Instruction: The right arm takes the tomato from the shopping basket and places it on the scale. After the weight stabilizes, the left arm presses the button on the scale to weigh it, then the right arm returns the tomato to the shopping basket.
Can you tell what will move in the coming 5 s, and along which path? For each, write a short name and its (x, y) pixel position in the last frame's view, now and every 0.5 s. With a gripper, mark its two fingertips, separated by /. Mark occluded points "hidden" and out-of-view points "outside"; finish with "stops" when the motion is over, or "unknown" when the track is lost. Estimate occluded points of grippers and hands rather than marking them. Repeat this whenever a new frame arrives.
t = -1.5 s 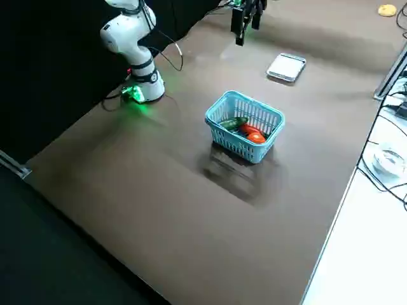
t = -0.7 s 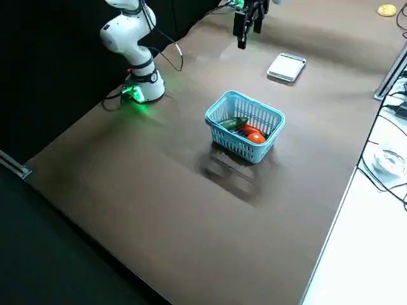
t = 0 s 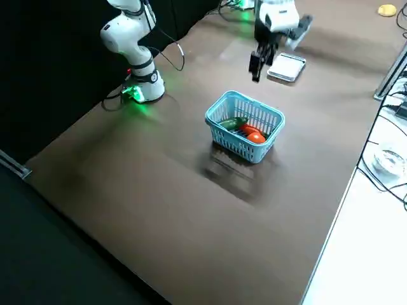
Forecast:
red tomato: (256, 140) (256, 140) (256, 140) (256, 140) (256, 140) (256, 139) (256, 138) (258, 136) (265, 111) (273, 80) (279, 71)
robot's right gripper: (256, 81)/(268, 66) (244, 111)/(258, 98) (246, 123)/(262, 111) (247, 130)/(263, 120) (248, 138)/(265, 128) (246, 141)/(262, 132) (246, 143)/(259, 136) (247, 142)/(259, 135) (247, 123)/(259, 115) (261, 84)/(271, 75) (277, 58)/(283, 46)

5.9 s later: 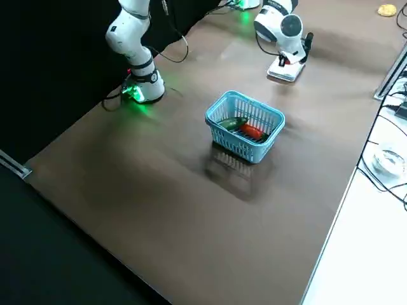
robot's right gripper: (282, 63)/(285, 49) (282, 65)/(285, 52) (282, 67)/(284, 55) (283, 70)/(285, 54) (284, 74)/(287, 56) (286, 78)/(289, 60) (296, 76)/(299, 56) (284, 68)/(286, 48) (255, 54)/(263, 38) (242, 62)/(255, 47) (246, 55)/(260, 40)

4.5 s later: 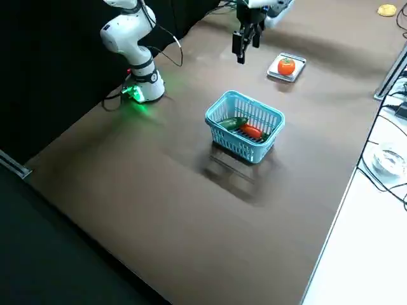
robot's left gripper: outside outside outside outside outside (319, 7)/(319, 7) (313, 23)/(313, 23) (300, 37)/(300, 37) (296, 45)/(296, 45) (292, 51)/(292, 51) (291, 54)/(291, 54)
robot's right gripper: (241, 62)/(254, 48) (247, 55)/(261, 39) stops

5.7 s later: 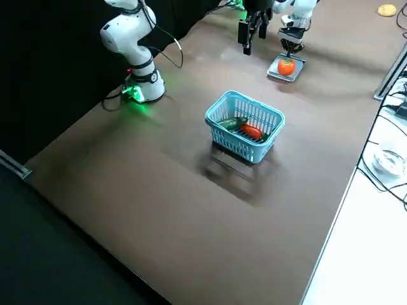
robot's left gripper: (289, 55)/(289, 55) (289, 55)/(289, 55) (290, 55)/(290, 55) (306, 49)/(306, 49) (329, 6)/(337, 7) outside outside outside outside outside outside
robot's right gripper: (248, 53)/(261, 38) (248, 53)/(261, 38) (248, 53)/(261, 38) (248, 53)/(262, 38) (248, 53)/(262, 38) (249, 52)/(263, 37) (266, 47)/(275, 29) (285, 54)/(293, 34) (289, 71)/(292, 51) (286, 74)/(288, 56) (283, 78)/(285, 60)

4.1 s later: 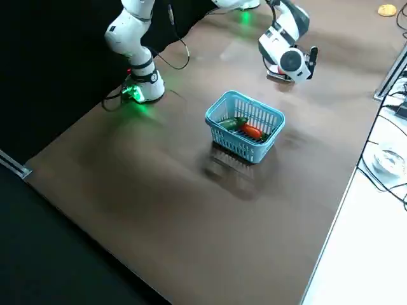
red tomato: (286, 66) (286, 66) (286, 66) (286, 66) hidden hidden hidden (279, 69) (269, 86) (257, 108) (253, 119)
robot's right gripper: (289, 72)/(292, 52) (285, 75)/(288, 57) (283, 78)/(285, 60) (283, 76)/(285, 58) (282, 77)/(285, 61) (284, 75)/(286, 61) (292, 68)/(297, 52) (275, 71)/(282, 57) (257, 92)/(265, 79) (245, 114)/(254, 103) (244, 124)/(252, 114)

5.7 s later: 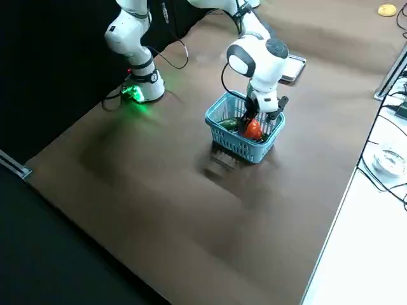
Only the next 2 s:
red tomato: (252, 128) (254, 136) (256, 140) stops
robot's right gripper: (242, 131)/(250, 121) (241, 131)/(251, 119) (246, 123)/(257, 109) (251, 84)/(263, 69) (248, 50)/(261, 33)

